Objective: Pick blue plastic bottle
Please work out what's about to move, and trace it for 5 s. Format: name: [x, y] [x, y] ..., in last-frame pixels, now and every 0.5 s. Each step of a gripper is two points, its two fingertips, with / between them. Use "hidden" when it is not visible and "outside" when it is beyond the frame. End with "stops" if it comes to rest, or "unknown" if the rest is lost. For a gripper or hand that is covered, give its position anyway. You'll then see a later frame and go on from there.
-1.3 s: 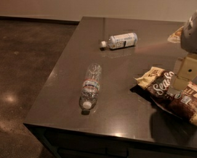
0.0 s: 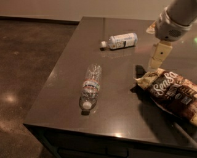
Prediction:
robot gripper: [151, 70]/[151, 56] [147, 64]/[147, 50] [140, 59]/[140, 47] [133, 57]/[132, 45] [125, 56]/[124, 44] [121, 54]/[120, 42] [119, 53]/[117, 42] [120, 54]/[116, 43] [118, 52]/[116, 44] [116, 48]/[115, 44] [115, 45]/[114, 40]

